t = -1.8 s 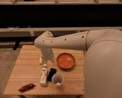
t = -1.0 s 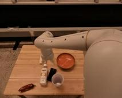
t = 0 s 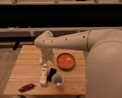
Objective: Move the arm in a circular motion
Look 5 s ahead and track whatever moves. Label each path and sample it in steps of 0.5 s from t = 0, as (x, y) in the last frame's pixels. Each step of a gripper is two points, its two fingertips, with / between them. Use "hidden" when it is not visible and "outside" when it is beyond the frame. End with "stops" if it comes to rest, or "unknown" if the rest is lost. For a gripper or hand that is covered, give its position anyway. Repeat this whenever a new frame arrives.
robot's right gripper: (43, 64)/(55, 63) (43, 65)/(56, 64) (43, 67)/(56, 65) (44, 68)/(57, 66) (44, 69)/(57, 67) (45, 69)/(58, 67) (46, 71)/(60, 68) (48, 72)/(62, 69) (50, 72)/(64, 70) (52, 72)/(66, 71) (56, 68)/(70, 67)

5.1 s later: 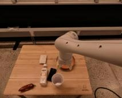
robot's right gripper: (57, 68)/(70, 67) (59, 66)/(72, 65) (60, 64)/(72, 63) (60, 62)/(72, 62) (60, 60)/(72, 59) (58, 58)/(70, 57) (57, 56)/(68, 55) (54, 54)/(65, 52) (48, 53)/(59, 51) (46, 54)/(58, 52) (44, 55)/(56, 53)

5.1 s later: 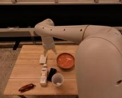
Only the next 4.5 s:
robot's right gripper: (44, 56)/(56, 53) (42, 58)/(54, 55) (40, 61)/(53, 58) (39, 63)/(52, 60) (40, 66)/(54, 62) (42, 66)/(56, 62) (43, 67)/(56, 63) (44, 67)/(57, 63) stops

